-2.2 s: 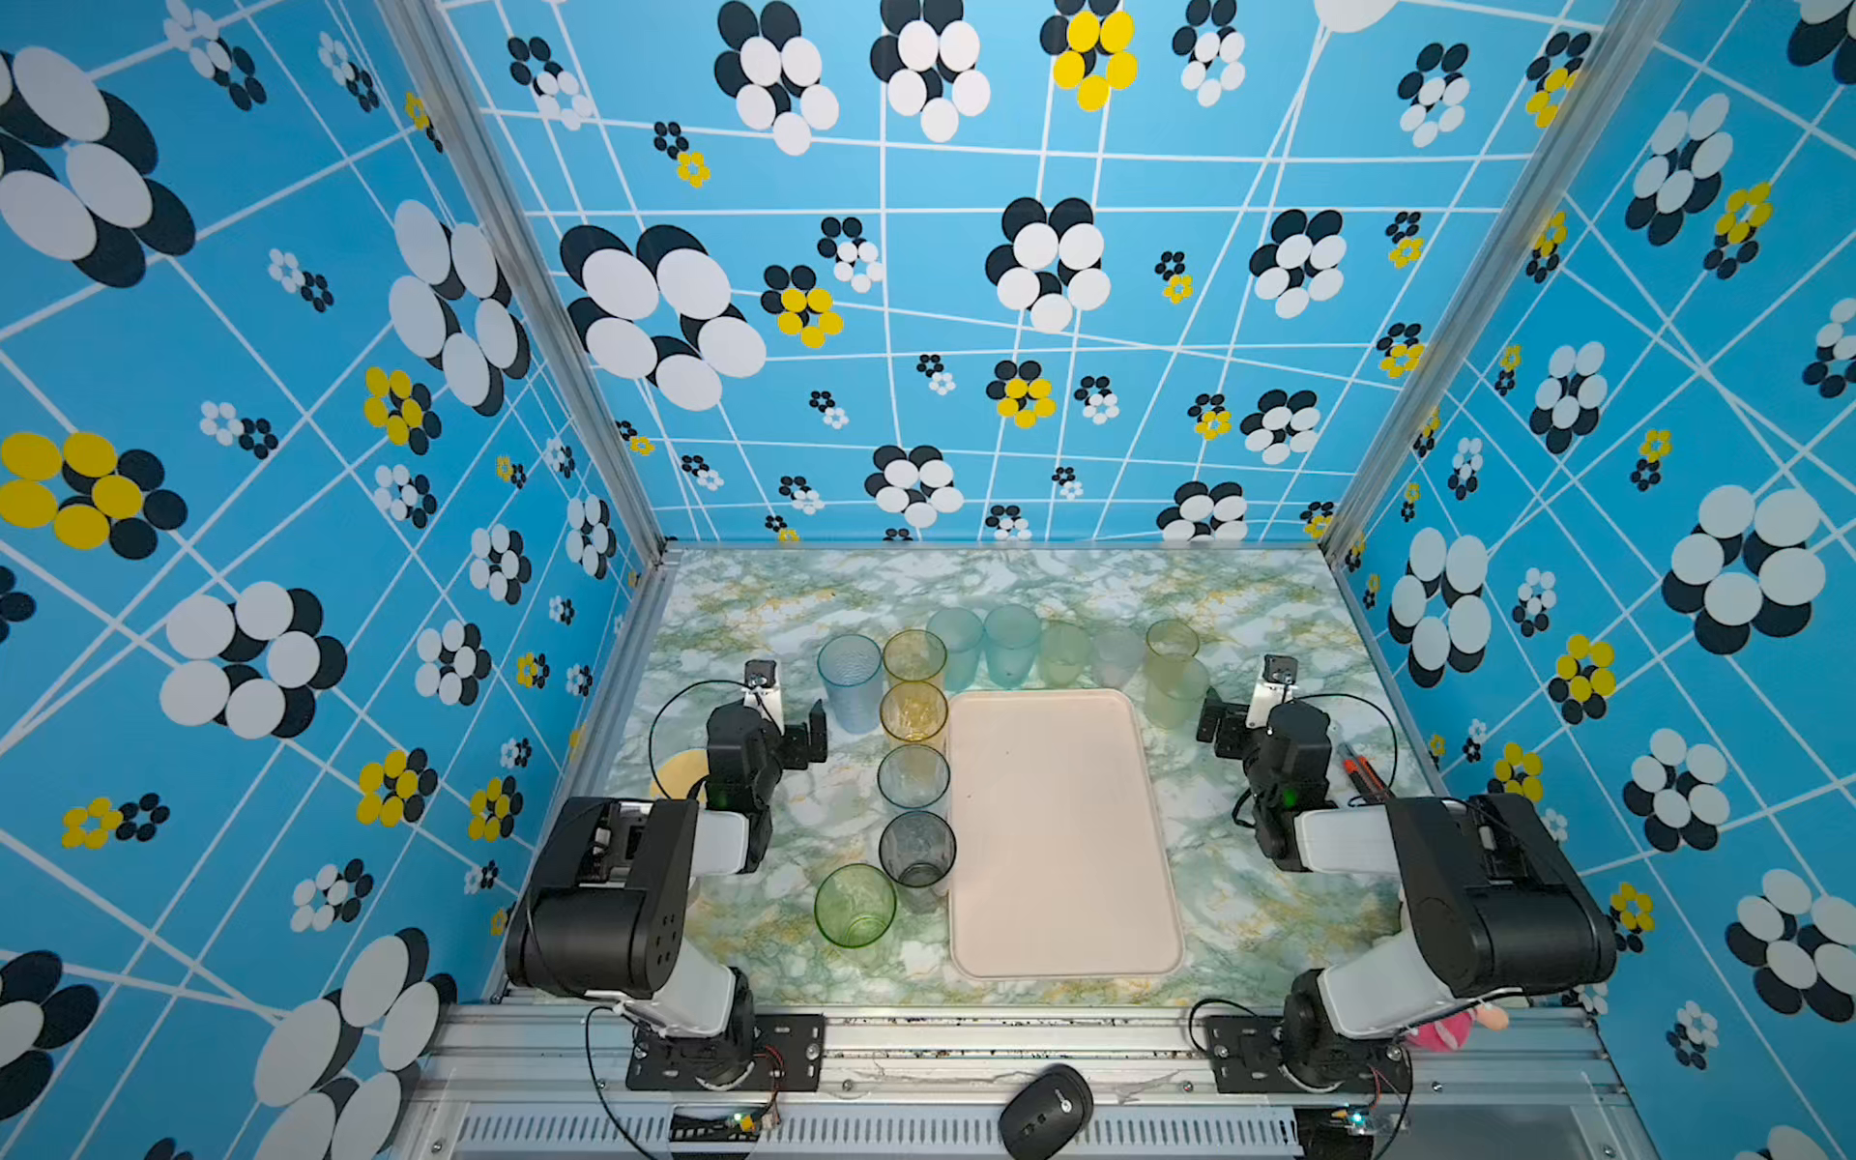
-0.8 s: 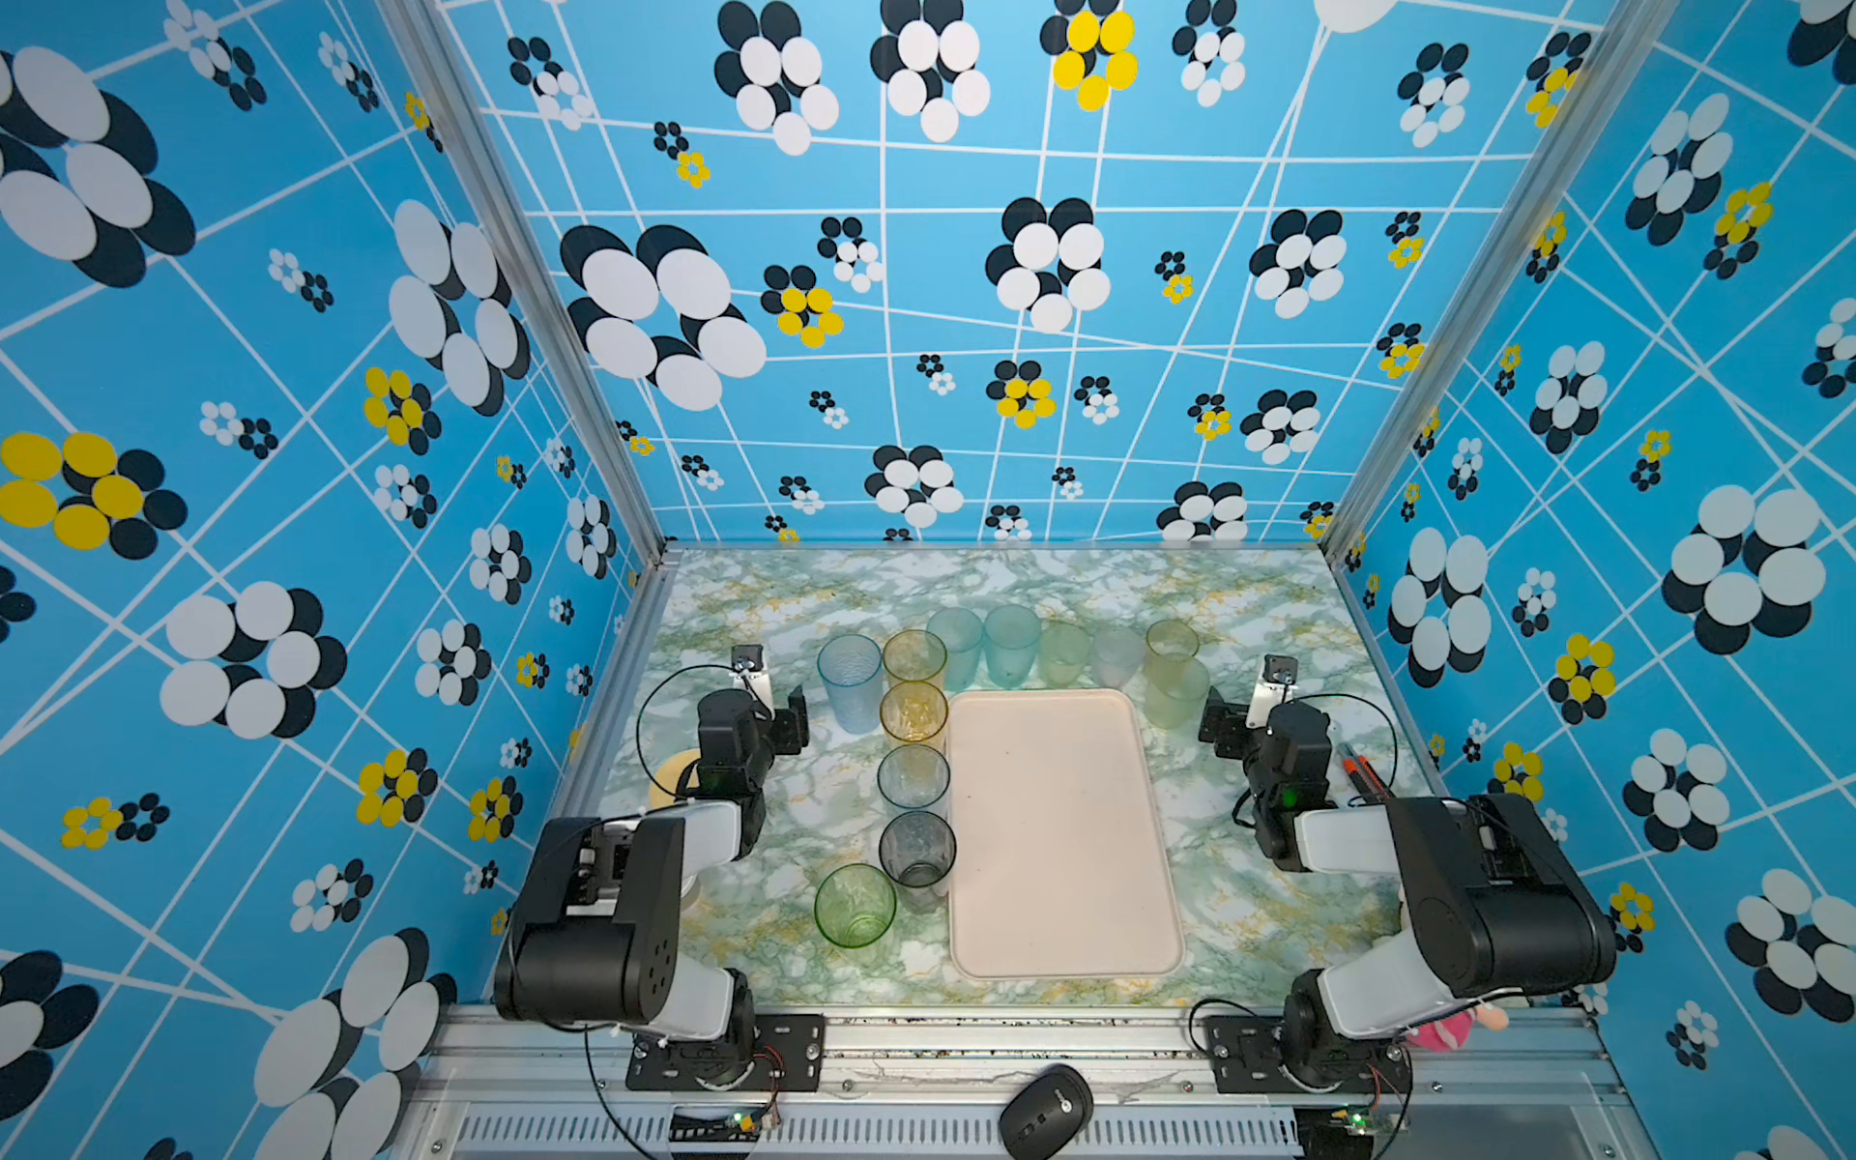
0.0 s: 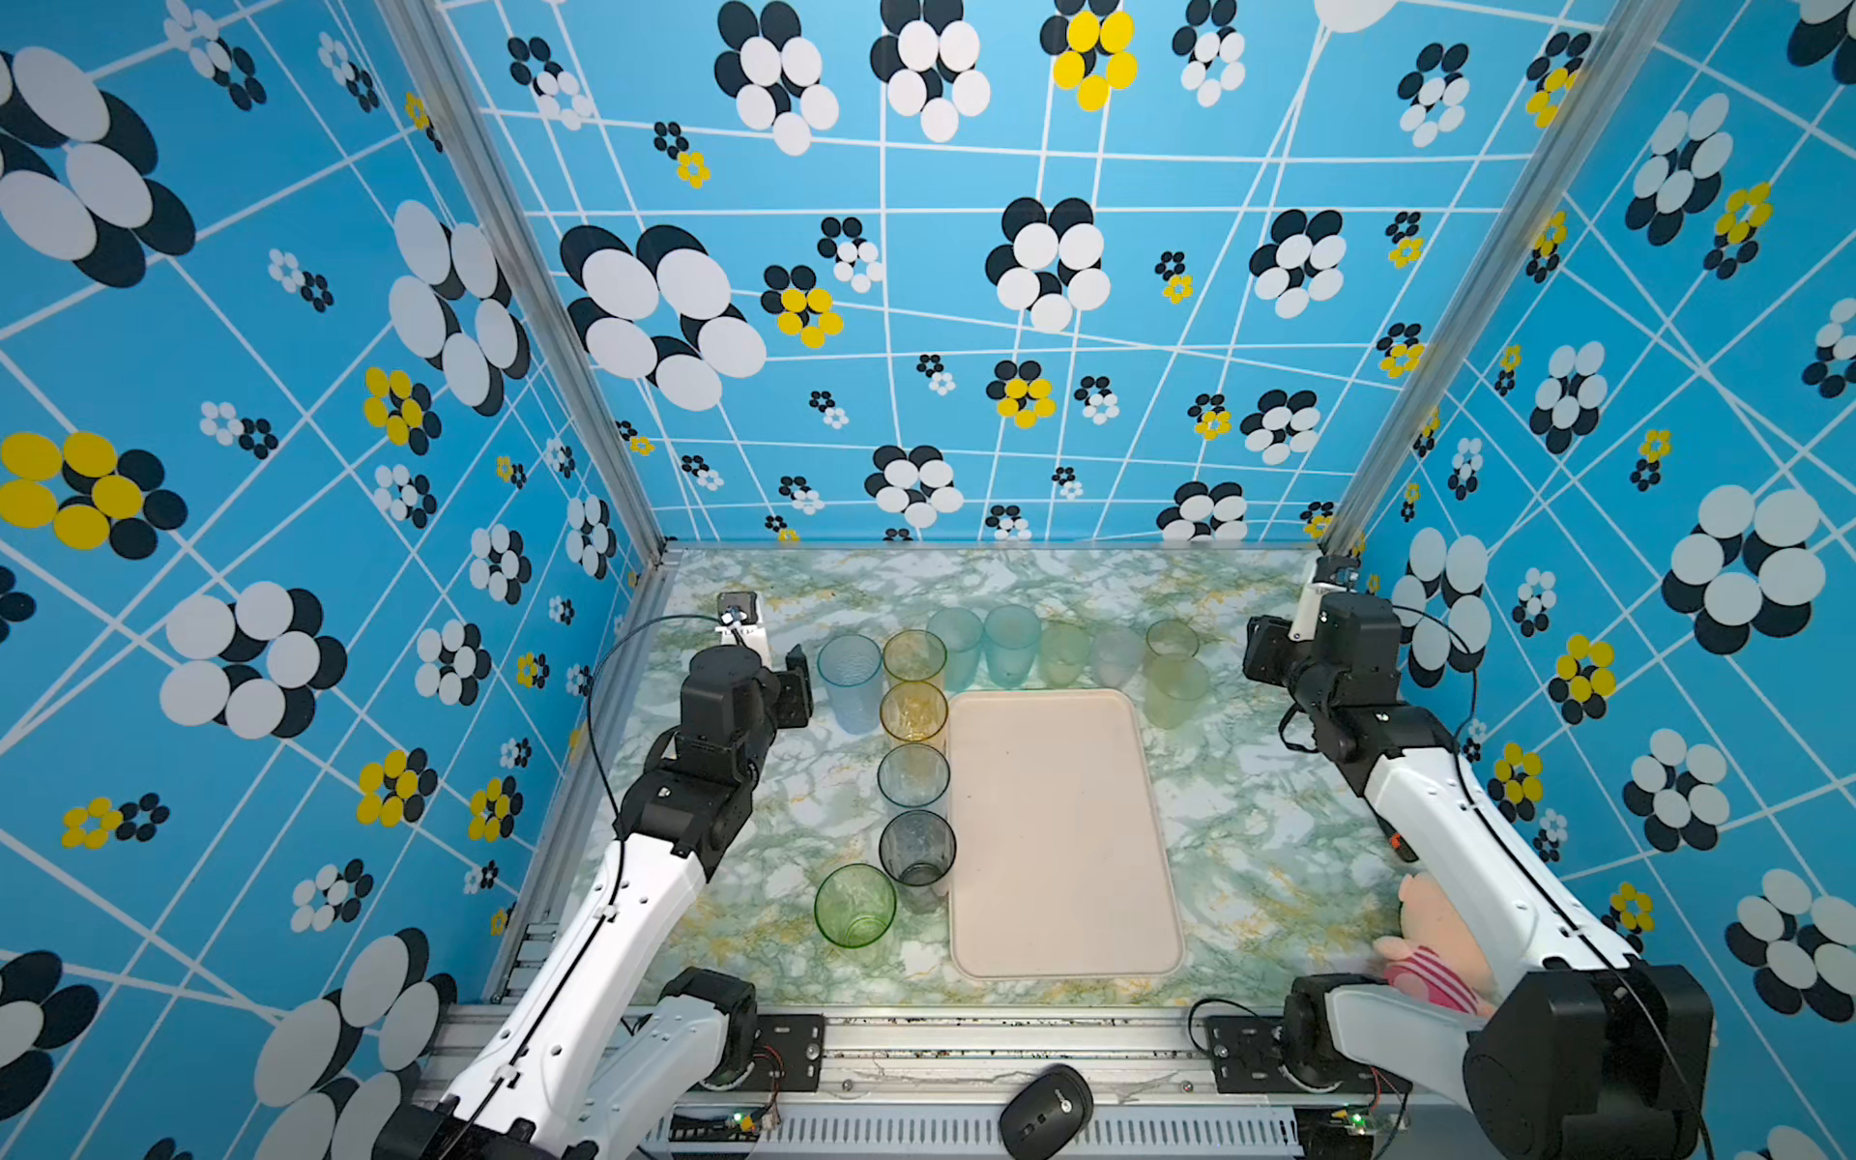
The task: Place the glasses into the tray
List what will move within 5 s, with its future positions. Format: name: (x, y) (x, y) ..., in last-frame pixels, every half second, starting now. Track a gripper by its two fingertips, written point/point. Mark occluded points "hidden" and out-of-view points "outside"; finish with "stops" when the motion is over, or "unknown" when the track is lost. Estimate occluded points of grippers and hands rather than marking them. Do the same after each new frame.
frosted pale green glass: (1174, 690) (1174, 690) (1174, 690) (1174, 690) (1170, 690) (1102, 694) (1019, 700) (984, 702) stops
robot's left gripper: (744, 649)/(797, 647) (764, 645)/(813, 646) (768, 652)/(816, 653) (771, 651)/(819, 653) (771, 651)/(818, 653) (779, 656)/(825, 658) (781, 658)/(827, 660) (781, 659)/(827, 661) (779, 660)/(826, 661) (779, 659)/(826, 661) (798, 644)/(844, 649)
robot's right gripper: (1250, 623)/(1282, 631) (1207, 670)/(1222, 675) (1201, 670)/(1215, 675) (1199, 678)/(1208, 681) (1201, 686)/(1203, 686) (1124, 658)/(1125, 658) (1014, 686)/(1015, 685) (1003, 683)/(1004, 682) (997, 687)/(1005, 684) (1003, 689)/(1019, 684) (1166, 612)/(1187, 616)

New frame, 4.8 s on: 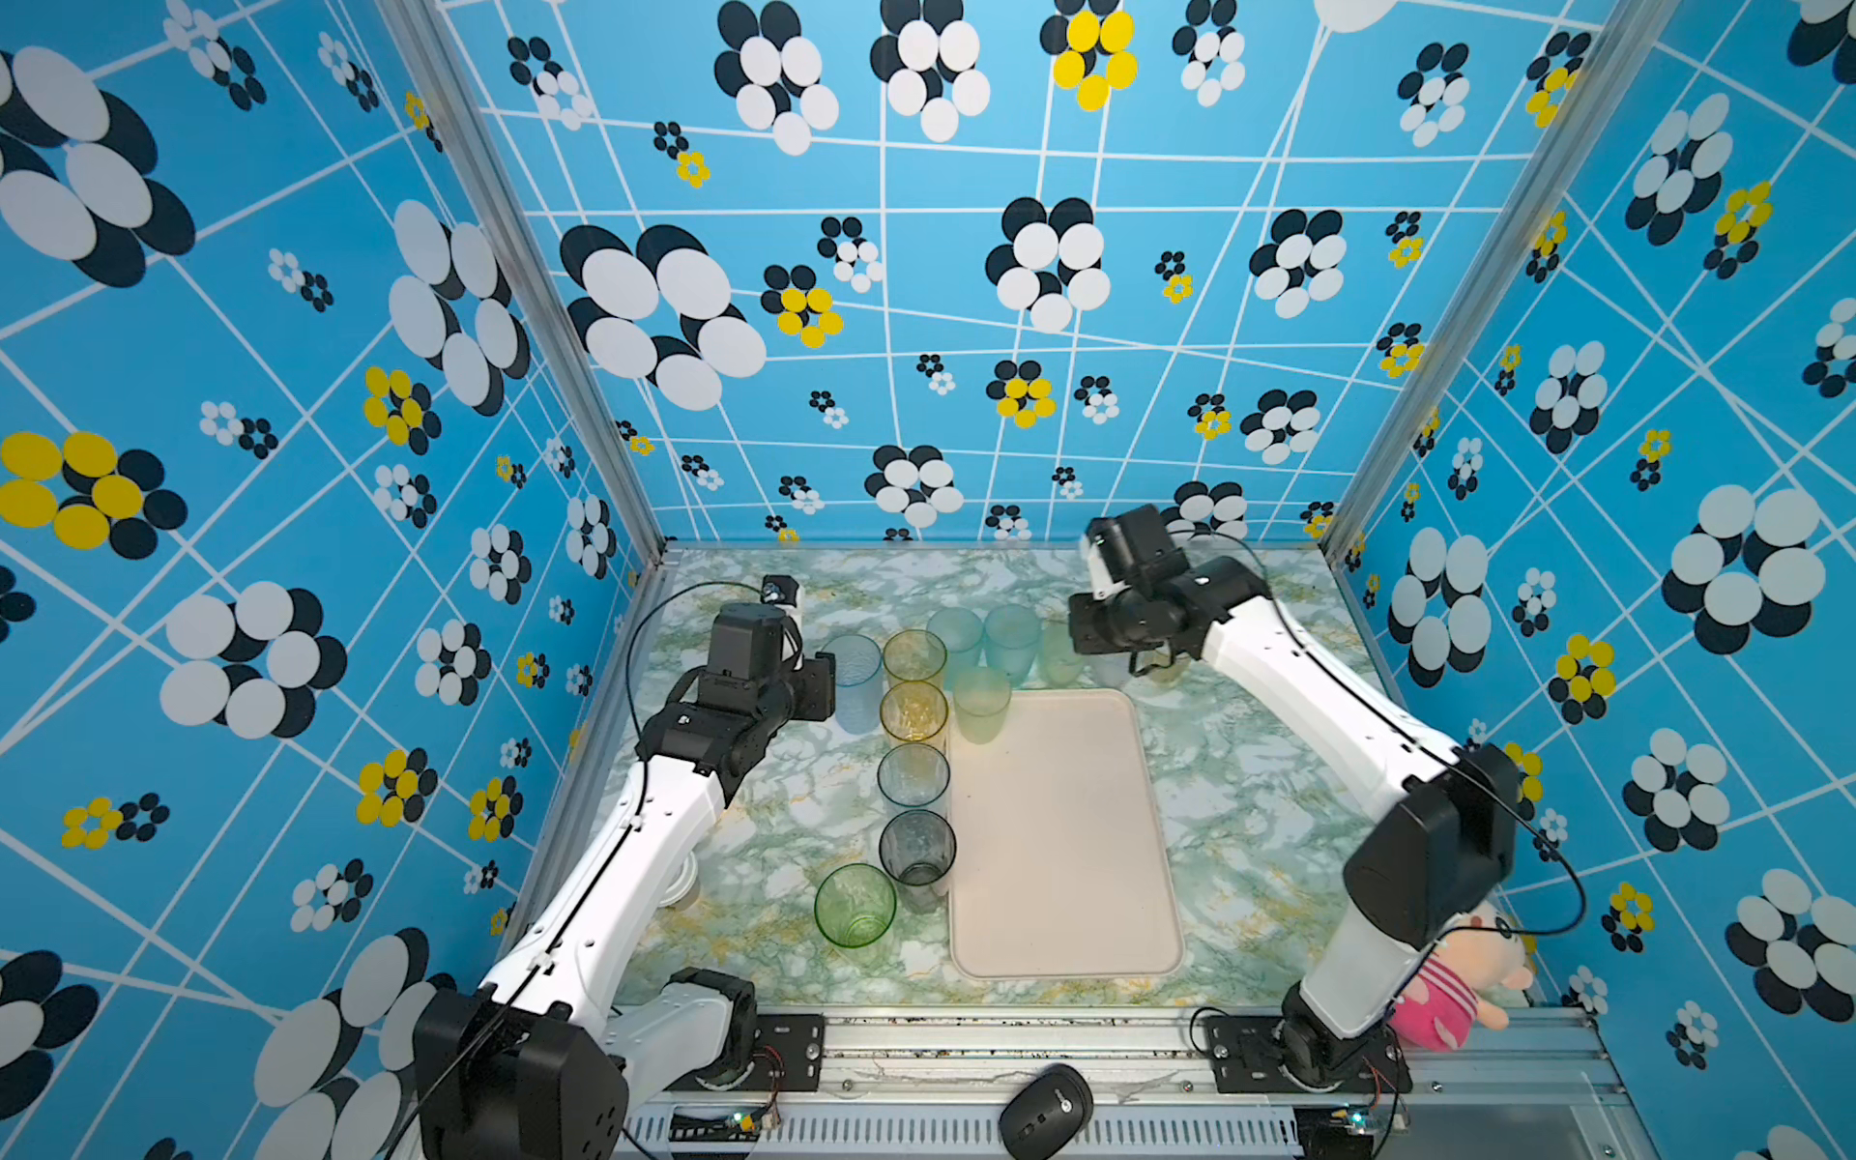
small amber glass: (1166, 650) (1166, 650) (1166, 650) (1166, 650) (1166, 650) (1172, 655) (1199, 653) (1109, 677) (1054, 700) stops
robot's right gripper: (1070, 631)/(1091, 630) (1186, 638)/(1205, 642) (1195, 642)/(1212, 647) (1198, 639)/(1213, 643) (1194, 647)/(1206, 650) (1197, 648)/(1198, 649) (1225, 655)/(1226, 655) (1135, 668)/(1136, 668) (1079, 685)/(1080, 685) (1068, 693)/(1070, 693) (1065, 692)/(1066, 692)

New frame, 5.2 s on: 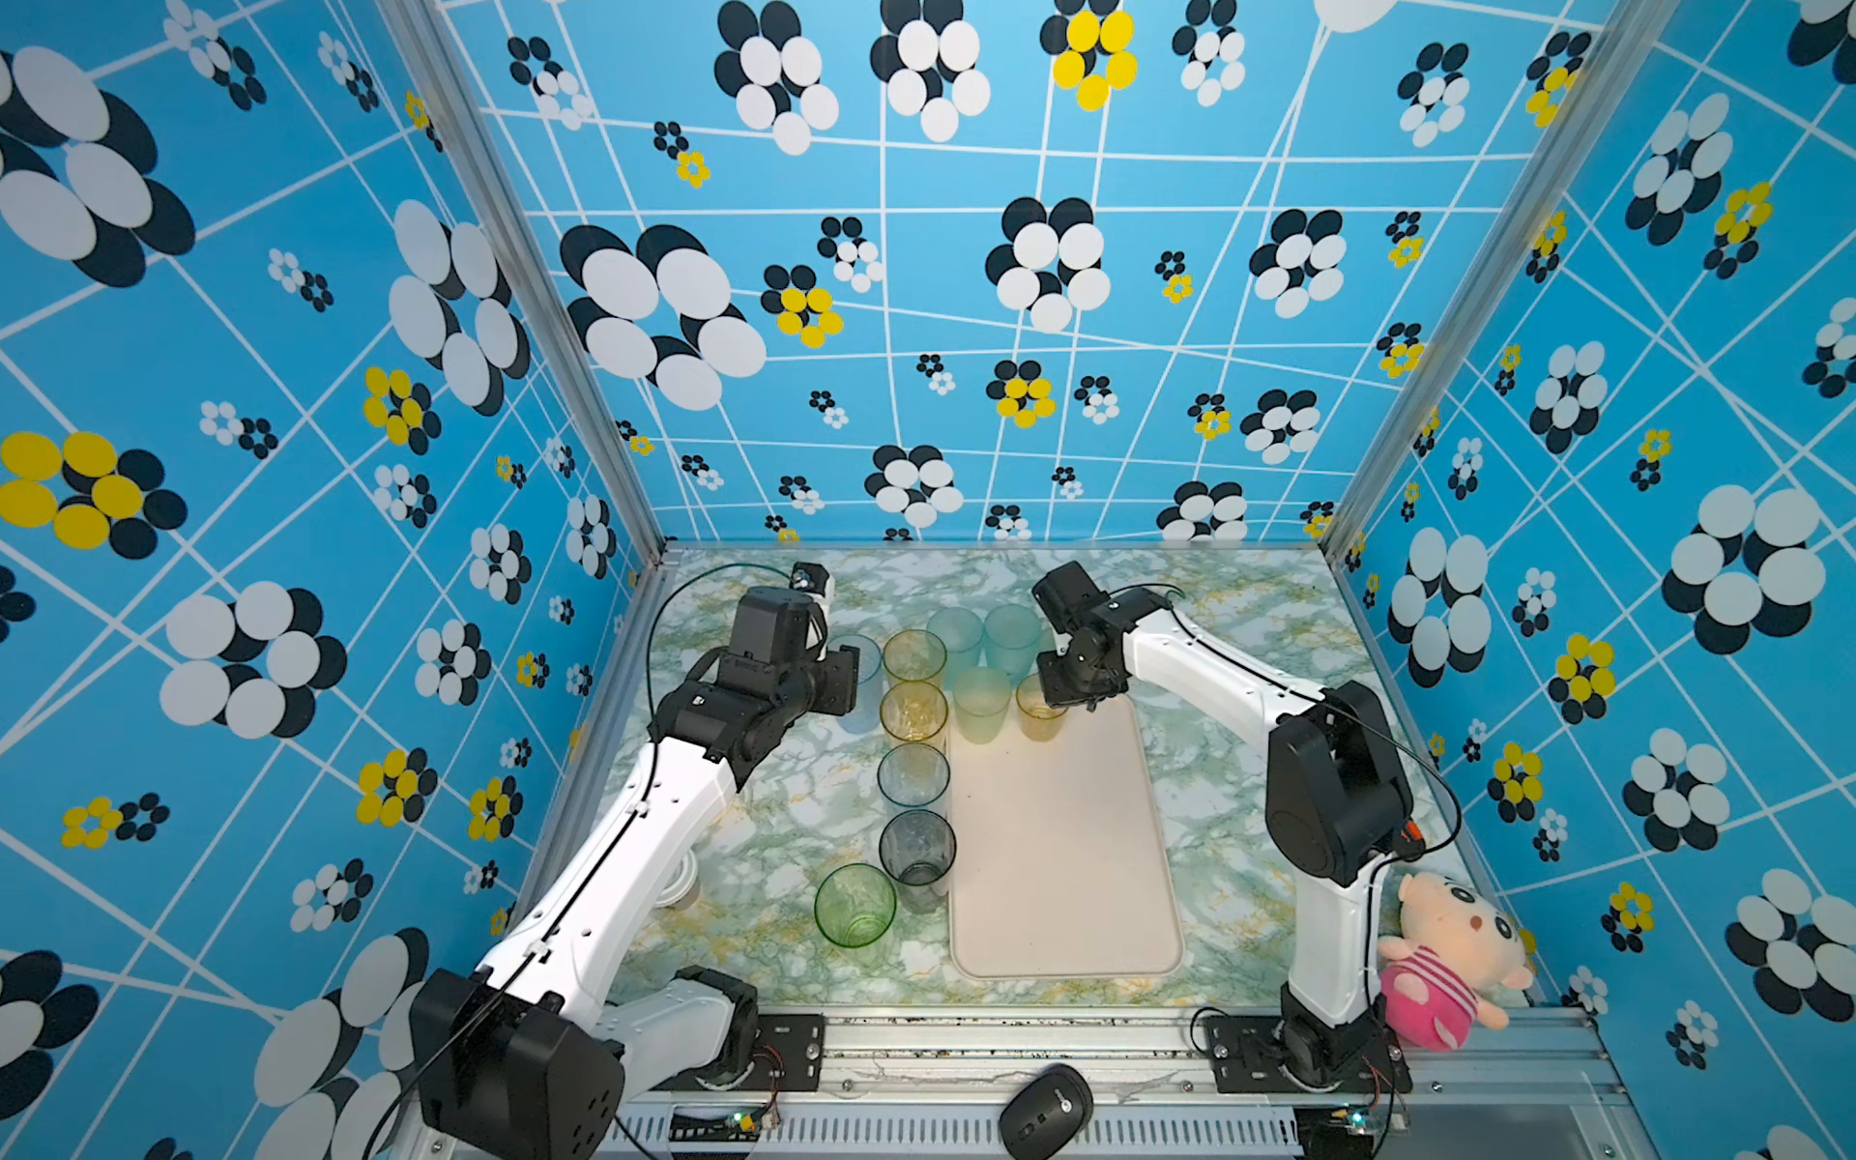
small frosted clear glass: hidden hidden (1114, 652) (1114, 652) (1114, 652) (1114, 652) (1114, 652) (1114, 652) (1114, 655) (1115, 673) (1116, 692)
robot's left gripper: (807, 651)/(855, 658) (808, 651)/(855, 658) (813, 652)/(859, 660) (830, 652)/(875, 662) (831, 652)/(876, 663) stops
robot's right gripper: (1062, 693)/(1069, 692) (1057, 690)/(1071, 688) (1129, 641)/(1145, 642) (1156, 649)/(1172, 650) (1144, 646)/(1159, 648) (1139, 645)/(1154, 647) (1139, 646)/(1151, 648) (1138, 648)/(1145, 649) (1140, 649)/(1143, 649) (1163, 652)/(1165, 652) (1143, 686)/(1145, 686)

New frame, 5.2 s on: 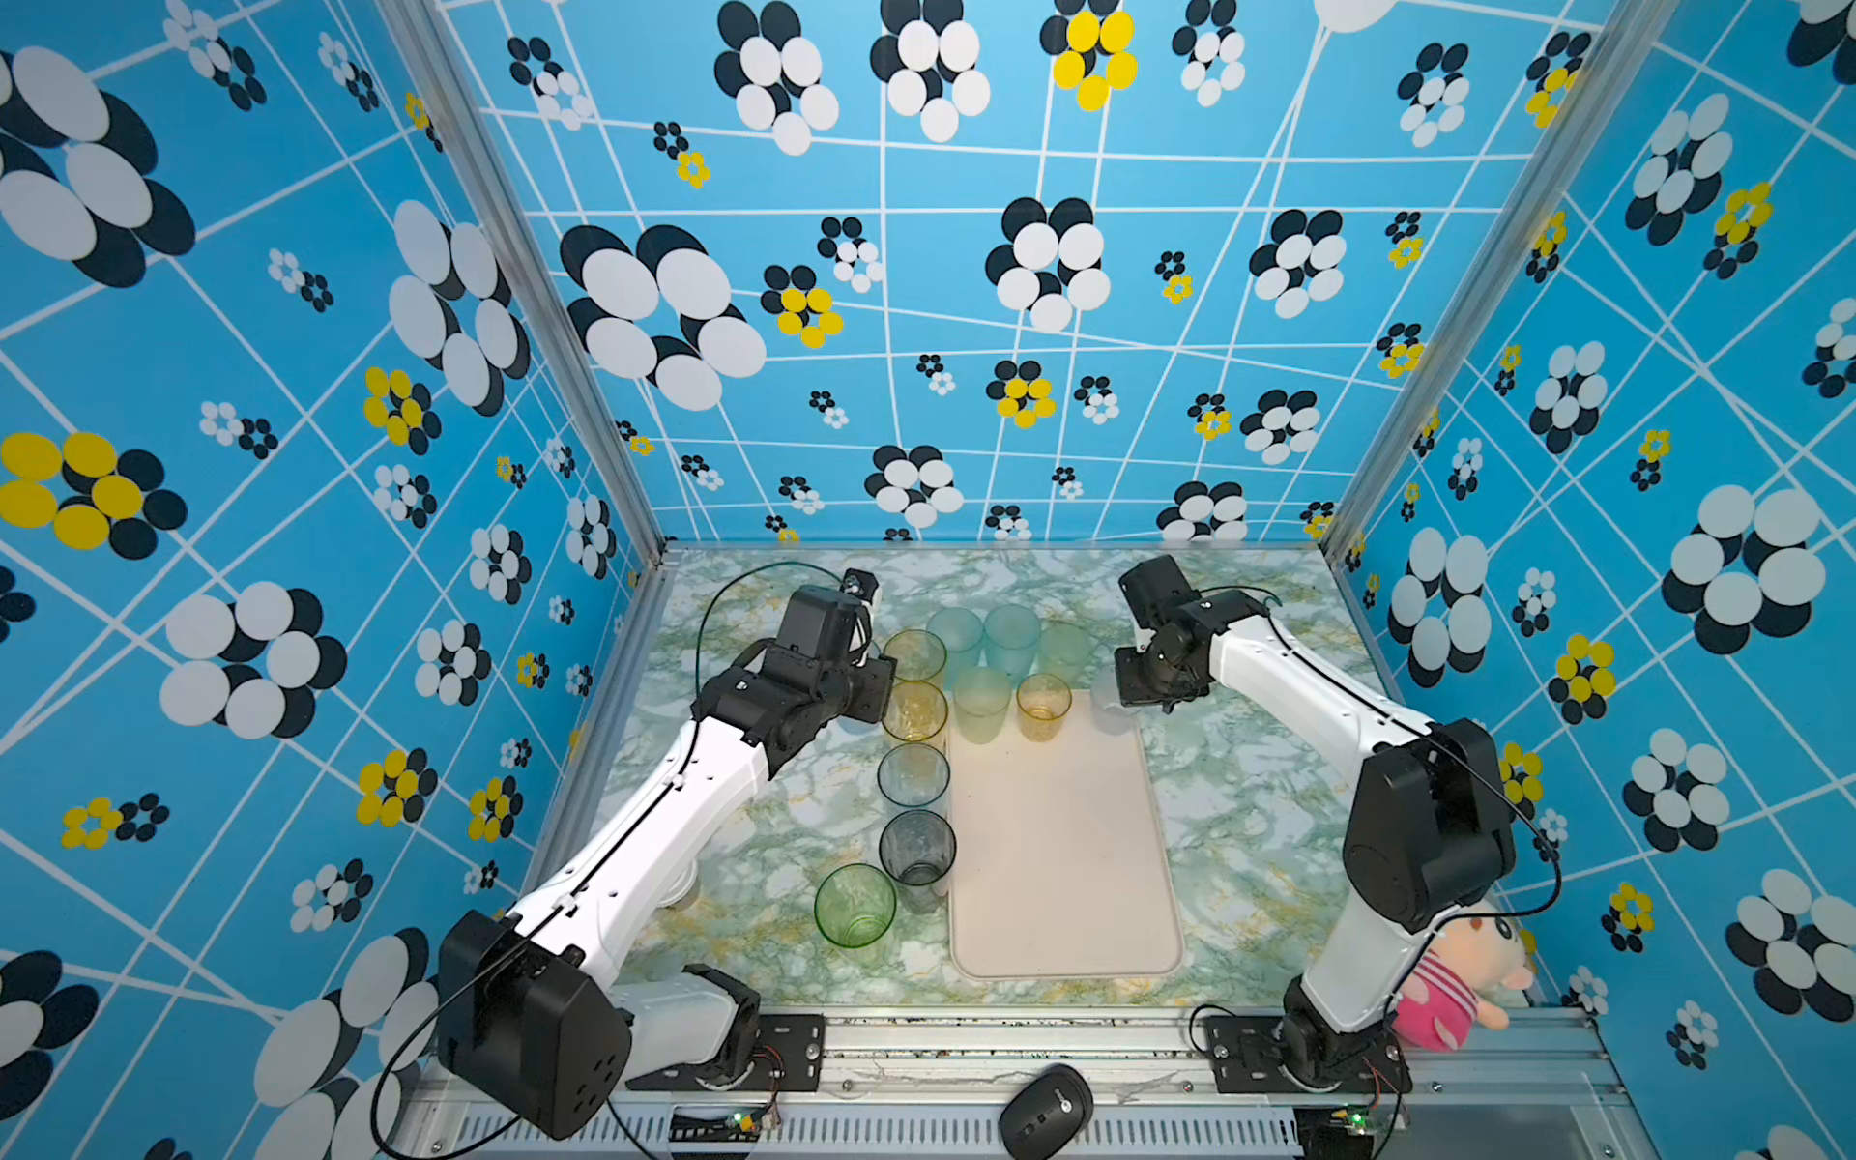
robot's left gripper: (845, 658)/(889, 670) (845, 652)/(890, 664) (844, 656)/(889, 668) (843, 656)/(888, 668) (832, 662)/(878, 674) (805, 705)/(842, 711) (798, 831)/(825, 834) (798, 899)/(824, 901) (811, 897)/(834, 898) stops
robot's right gripper: (1141, 691)/(1143, 691) (1134, 698)/(1136, 698) (1131, 690)/(1134, 689) (1131, 684)/(1133, 684) (1121, 684)/(1142, 684) (1145, 693)/(1176, 694) (1123, 731)/(1152, 731) stops

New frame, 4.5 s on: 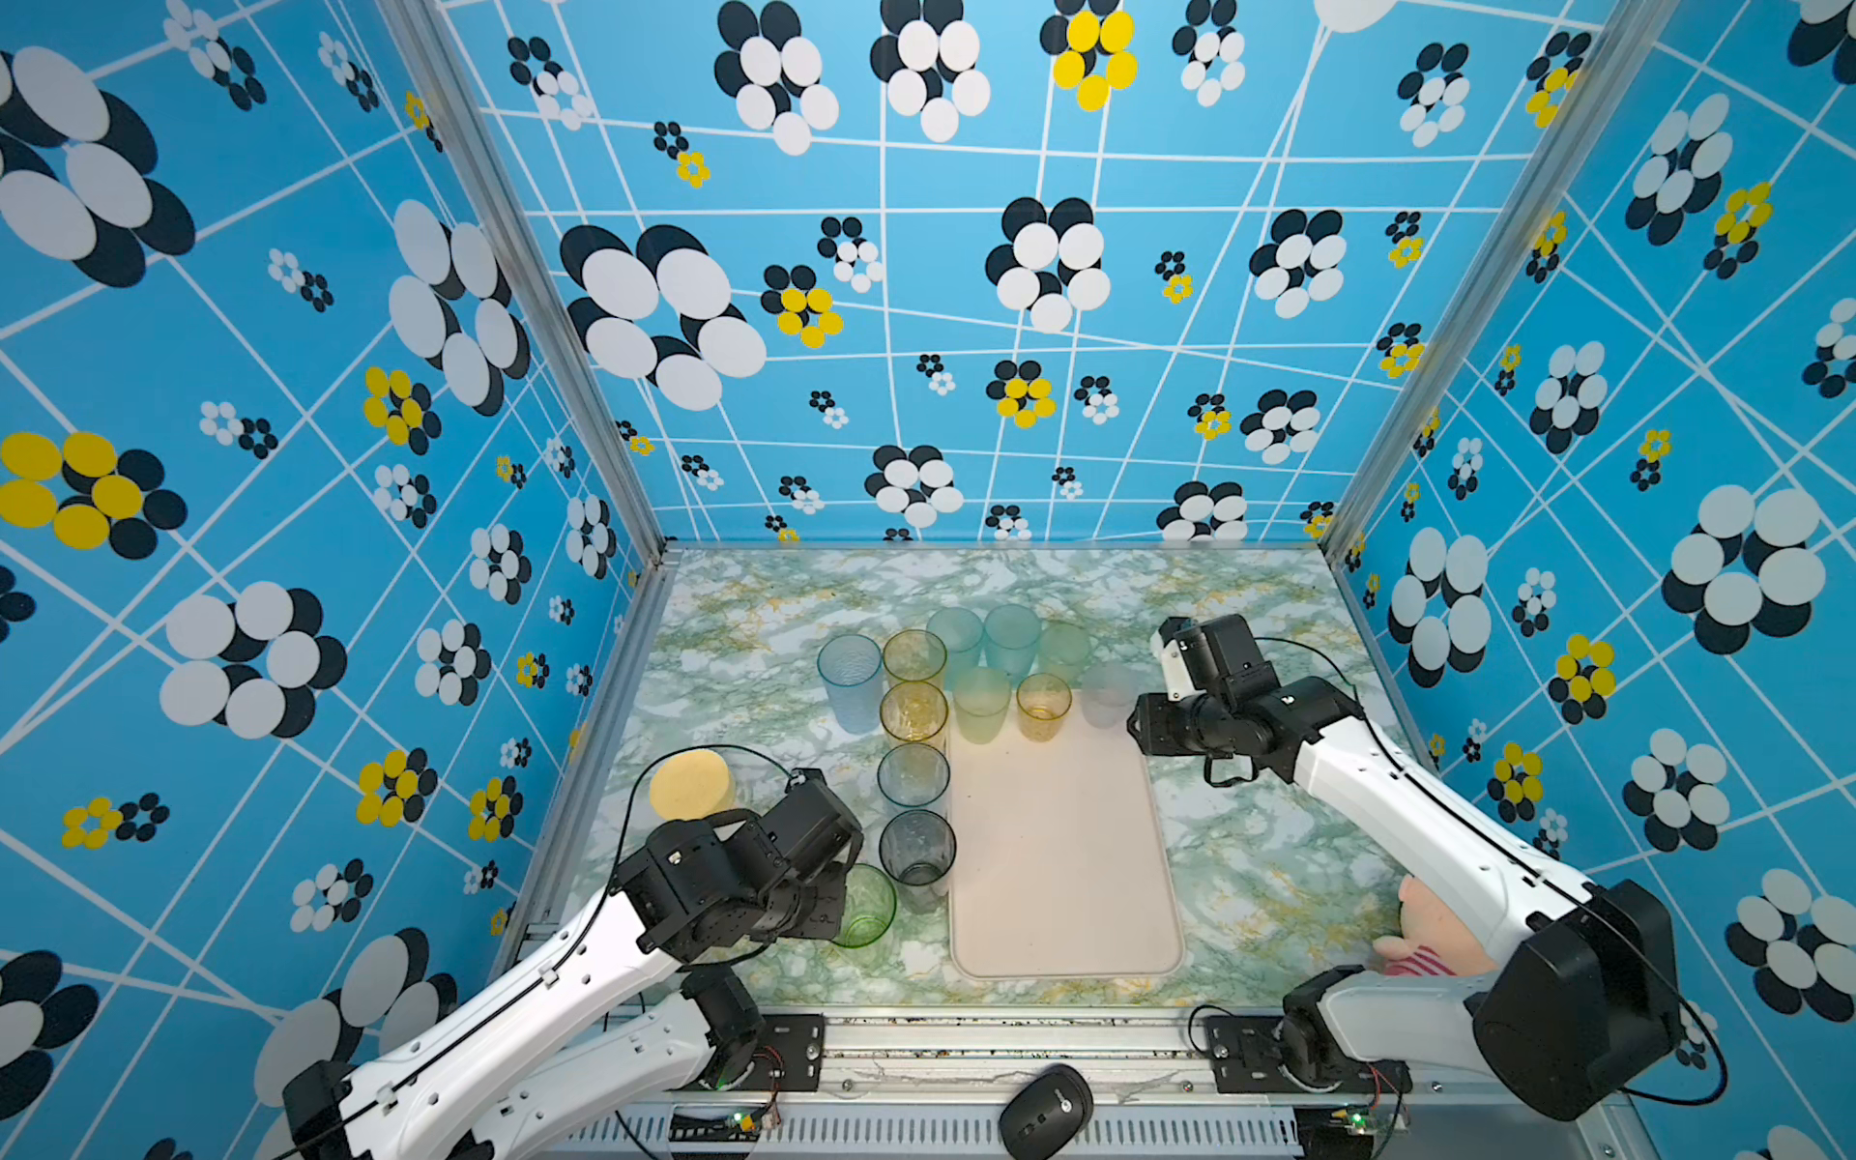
tall transparent green glass: (855, 905) (855, 905) (847, 909) (853, 880) (899, 789) (1006, 760) (1001, 728) (1005, 733) (999, 740) stops
robot's left gripper: (817, 899)/(832, 900) (822, 900)/(829, 900) (815, 905)/(818, 906) (790, 904)/(793, 905) (868, 771)/(871, 772) (981, 725)/(982, 727) (976, 695)/(977, 696) (981, 695)/(983, 697) (975, 704)/(977, 705) stops
robot's right gripper: (1128, 726)/(1158, 726) (1129, 725)/(1159, 724) (1129, 725)/(1160, 724) (1141, 726)/(1174, 725) (1169, 714)/(1204, 716) (1182, 712)/(1217, 713) (1178, 717)/(1213, 718) (1174, 719)/(1209, 720) (1170, 722)/(1204, 723) (1161, 723)/(1194, 723) (1156, 723)/(1189, 723)

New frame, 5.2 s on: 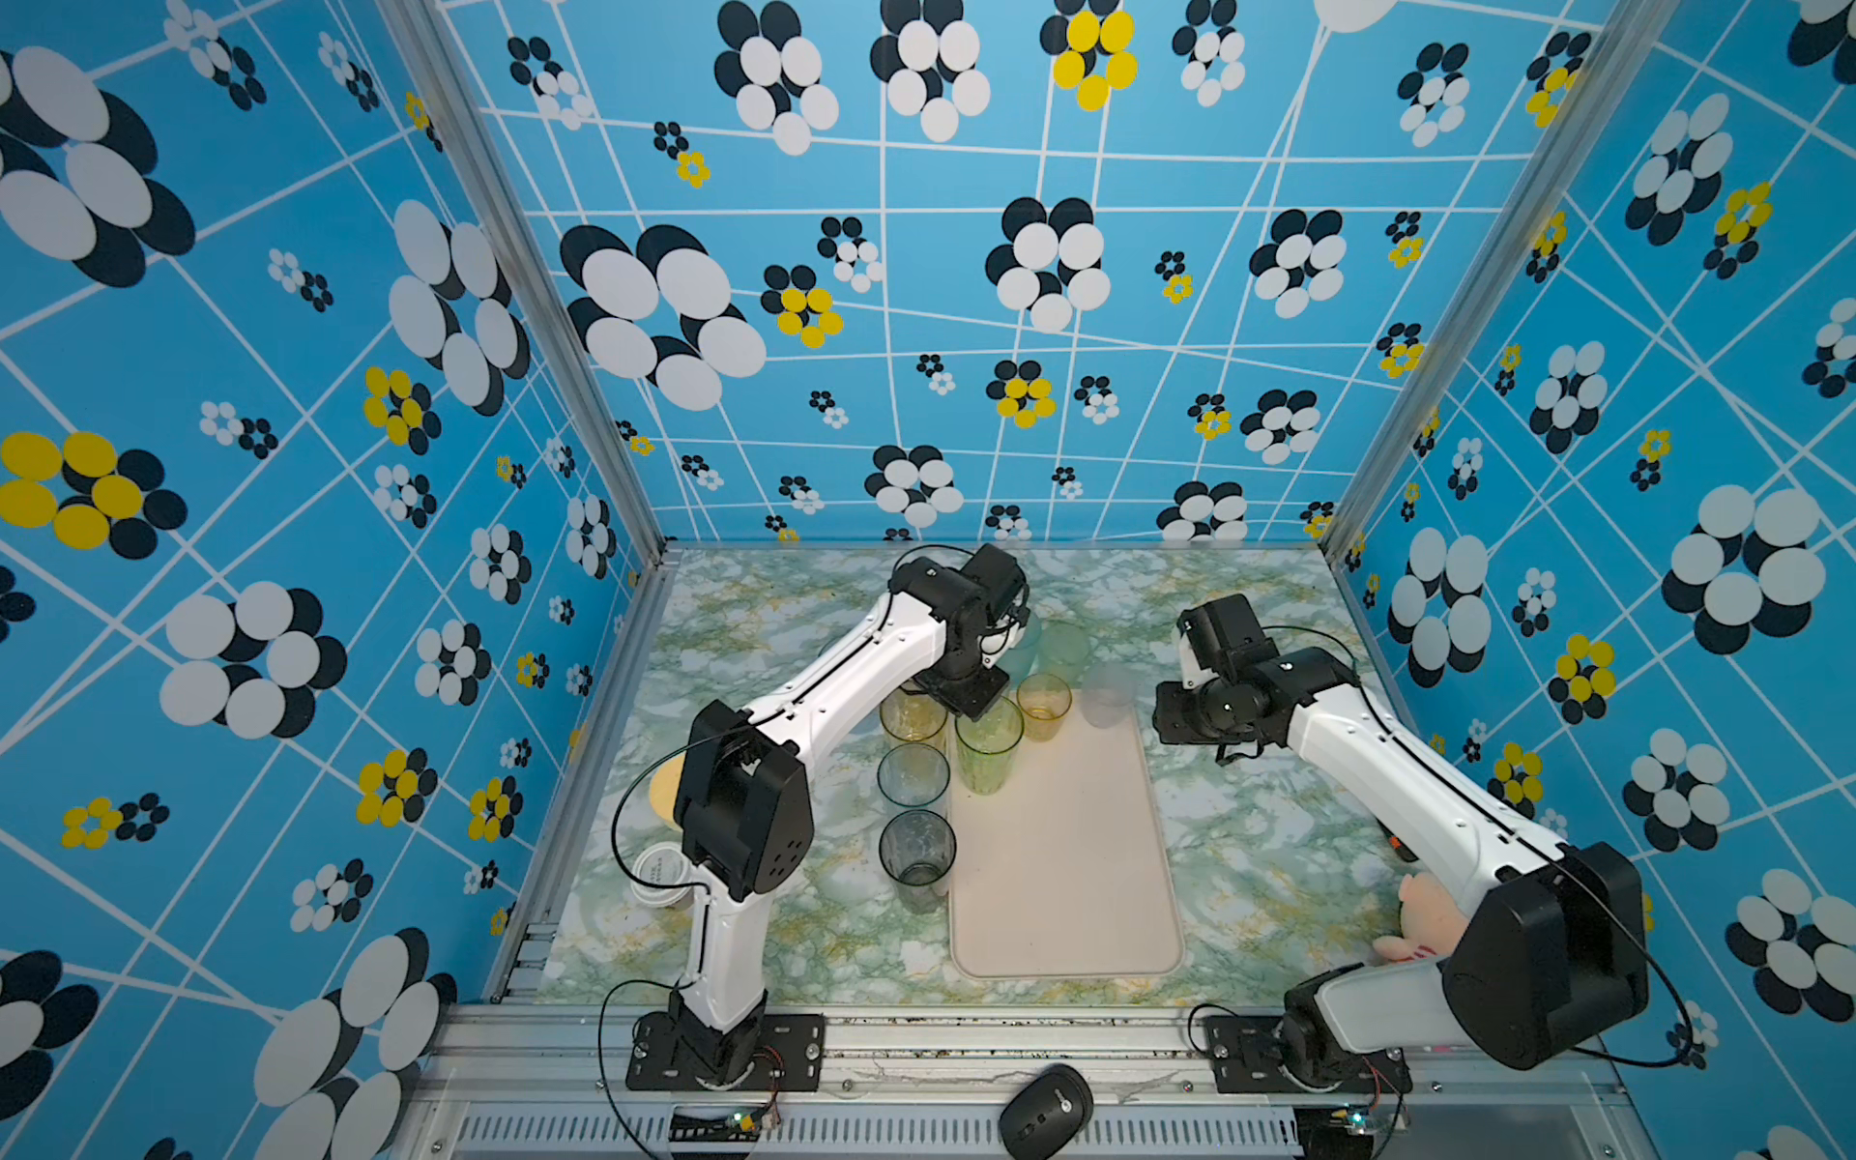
robot's left gripper: (962, 700)/(967, 703) (957, 691)/(968, 700) (960, 678)/(972, 687) (935, 685)/(943, 691) (864, 821)/(872, 824) (867, 849)/(878, 853) (870, 847)/(887, 852) (873, 839)/(888, 844) (881, 840)/(891, 843) stops
robot's right gripper: (1154, 722)/(1188, 722) (1153, 721)/(1186, 721) (1151, 721)/(1184, 721) (1117, 722)/(1149, 720) (1105, 719)/(1136, 718) stops

